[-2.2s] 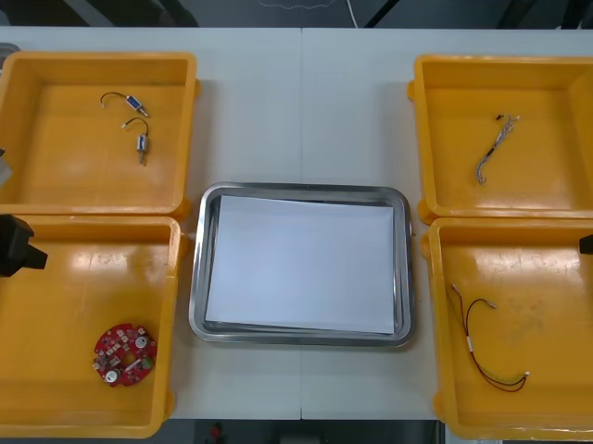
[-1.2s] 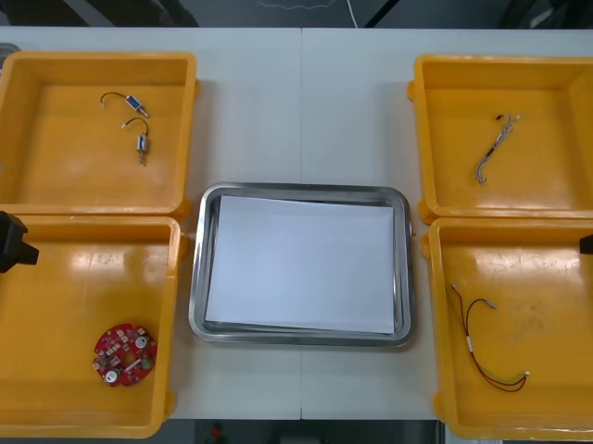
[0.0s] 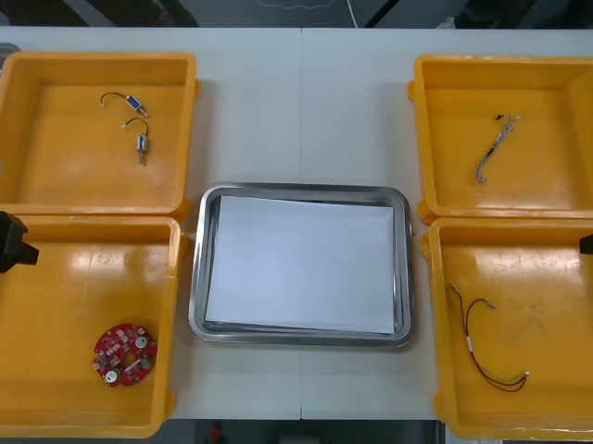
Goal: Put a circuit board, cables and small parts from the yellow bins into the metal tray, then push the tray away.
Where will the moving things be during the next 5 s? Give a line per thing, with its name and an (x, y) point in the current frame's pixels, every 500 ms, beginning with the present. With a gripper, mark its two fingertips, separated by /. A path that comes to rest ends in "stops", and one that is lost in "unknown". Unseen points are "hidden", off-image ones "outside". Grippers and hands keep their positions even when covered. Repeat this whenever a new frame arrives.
robot's left gripper: (33, 259)/outside (33, 259)/outside (33, 259)/outside (28, 256)/outside (32, 262)/outside (67, 266)/(34, 265) (110, 298)/(84, 286) (120, 318)/(95, 304) (142, 324)/(118, 307) (149, 338)/(127, 318) (155, 346)/(134, 325)
robot's right gripper: (581, 248)/outside (581, 248)/outside (581, 248)/outside (582, 249)/outside (562, 269)/outside (514, 312)/(550, 308) (497, 339)/(531, 334) (477, 339)/(508, 335) (463, 341)/(492, 338) (457, 350)/(485, 346) (458, 352)/(487, 349)

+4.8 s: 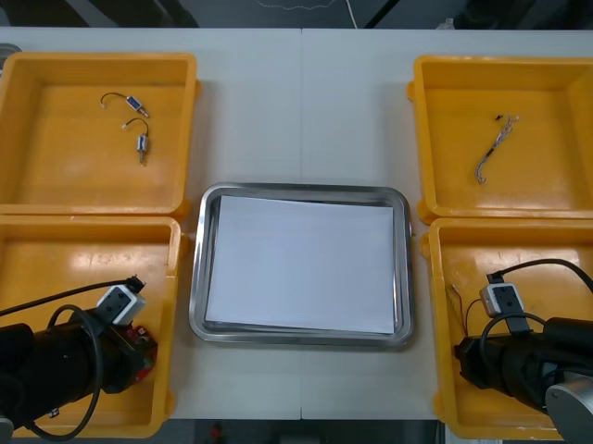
red round circuit board: (125, 354) (125, 354) (125, 354) (124, 355) (121, 359) (117, 357) (97, 348) (91, 315) (140, 296) (211, 293) (243, 291)
red, black and yellow cable: (481, 344) (482, 345) (488, 346) (517, 340) (569, 311) (572, 267) (574, 258) (565, 246) (555, 253) (550, 258) (548, 259)
robot's left gripper: (153, 344)/(132, 324) (152, 352)/(131, 331) (152, 355)/(133, 336) (150, 356)/(131, 336) (144, 354)/(135, 345) (142, 353)/(136, 347) (117, 337)/(111, 330) (112, 304)/(105, 296) (165, 284)/(159, 276) (245, 280)/(240, 271) (278, 286)/(273, 278)
robot's right gripper: (458, 351)/(486, 348) (459, 356)/(488, 349) (474, 353)/(474, 353) (510, 348)/(511, 348) (573, 323)/(574, 323) (577, 278)/(577, 278) (583, 271)/(583, 271) (568, 256)/(569, 256) (559, 263)/(560, 263) (554, 268)/(554, 268) (552, 270)/(552, 269)

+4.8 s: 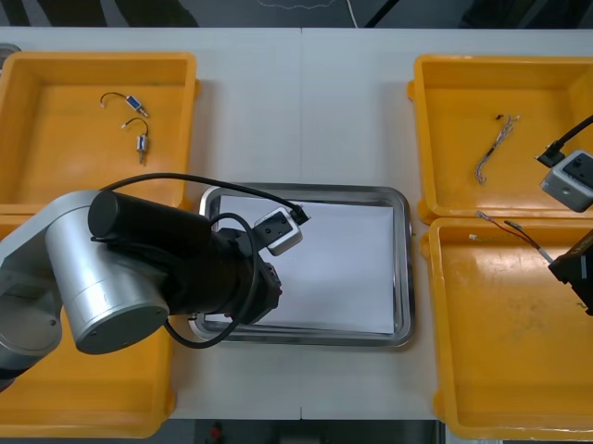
red, black and yellow cable: (549, 259) (548, 259) (548, 260) (513, 253) (477, 245) (432, 242) (372, 263) (341, 283) (339, 294) stops
robot's left gripper: (275, 282)/(270, 274) (272, 286)/(267, 278) (269, 285)/(264, 278) (276, 293)/(259, 270) (270, 292)/(253, 267) (239, 250)/(217, 226) (189, 194)/(163, 176) (142, 150)/(113, 141) (129, 115)/(100, 111) (124, 94)/(95, 93) (144, 95)/(118, 97)
robot's right gripper: (552, 269)/(553, 269) (551, 270)/(552, 270) (551, 270)/(552, 270) (551, 270)/(552, 270) (531, 257)/(531, 257) (440, 253)/(440, 253) (365, 266)/(365, 266) (342, 288)/(342, 288) (344, 309)/(344, 308) (342, 320)/(344, 290) (357, 284)/(362, 254)

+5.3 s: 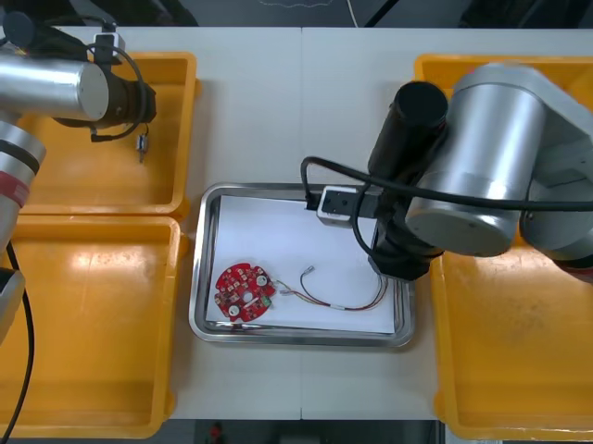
small blue solenoid with wire: hidden hidden hidden (133, 104) hidden hidden hidden (134, 127) (184, 167) (227, 203) (237, 218)
robot's left gripper: (154, 108)/(128, 109) (156, 102)/(131, 103) (153, 104)/(129, 105) (143, 106)/(135, 106) (144, 110)/(136, 111) (130, 92)/(122, 93) (121, 91)/(112, 91) (127, 133)/(116, 131) (184, 182)/(174, 180) (234, 213)/(225, 210) (241, 232)/(233, 229)
robot's right gripper: (383, 261)/(391, 228) (398, 191)/(414, 157) (477, 127)/(505, 103) (530, 118)/(564, 101) (557, 127)/outside (529, 113)/(563, 119) (498, 118)/(525, 132) (481, 133)/(506, 147) (474, 155)/(498, 169) (471, 161)/(489, 171) (486, 165)/(486, 165)

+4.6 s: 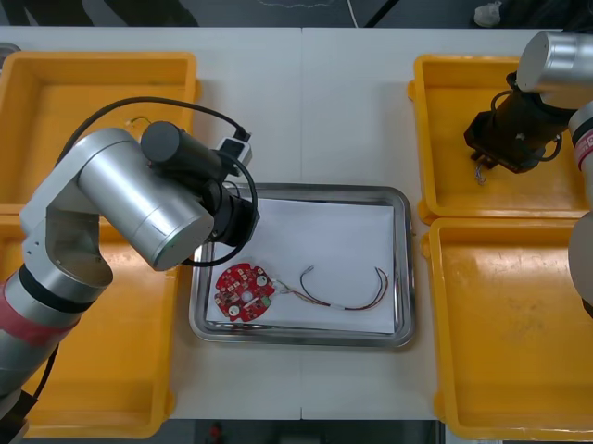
grey twisted cable: (492, 146) (509, 145) (525, 140) (513, 98) (470, 79) (412, 130) (370, 184) (342, 222) (341, 228) stops
small blue solenoid with wire: (234, 210) (237, 221) (238, 225) stops
small blue solenoid with wire: (143, 140) (143, 140) (143, 140) hidden hidden (143, 140) (143, 140) (143, 140) (143, 140) (140, 143) (151, 148)
robot's left gripper: (236, 220)/(228, 216) (241, 232)/(233, 228) (249, 233)/(222, 223) (229, 217)/(198, 207) (175, 172)/(143, 170) (145, 142)/(114, 143) (148, 135)/(120, 134) (161, 151)/(135, 150) (160, 150)/(135, 149) (151, 148)/(142, 148) (120, 146)/(111, 145)
robot's right gripper: (475, 161)/(485, 167) (492, 162)/(492, 162) (519, 161)/(520, 161) (511, 112)/(511, 112) (475, 92)/(476, 92) (417, 137)/(418, 137) (392, 208)/(393, 207) (354, 224)/(354, 223) (354, 231)/(354, 231) (349, 245)/(355, 221) (360, 248)/(366, 220)

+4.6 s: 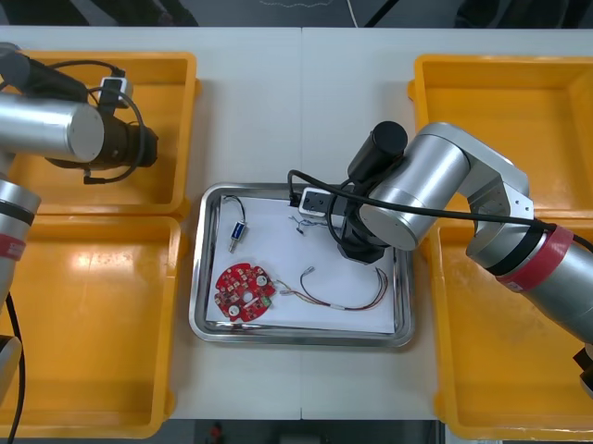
small blue solenoid with wire: (139, 143) (155, 149) (170, 155) (195, 174) hidden hidden hidden (268, 238) stops
robot's left gripper: (147, 151)/(139, 151) (118, 145)/(108, 145) (119, 150)/(108, 148) (192, 182)/(181, 180) (248, 224)/(238, 221) (272, 239)/(263, 236) (277, 237)/(249, 228) (250, 214)/(218, 207) (187, 179)/(154, 176) (88, 211)/(53, 211) (44, 249)/(7, 250)
robot's right gripper: (348, 246)/(355, 220) (369, 248)/(375, 219) (393, 194)/(406, 161) (475, 186)/(505, 165) (534, 217)/(571, 216) (568, 238)/outside (573, 254)/outside (561, 258)/outside (455, 256)/(483, 240) (351, 289)/(373, 261) (333, 324)/(339, 289)

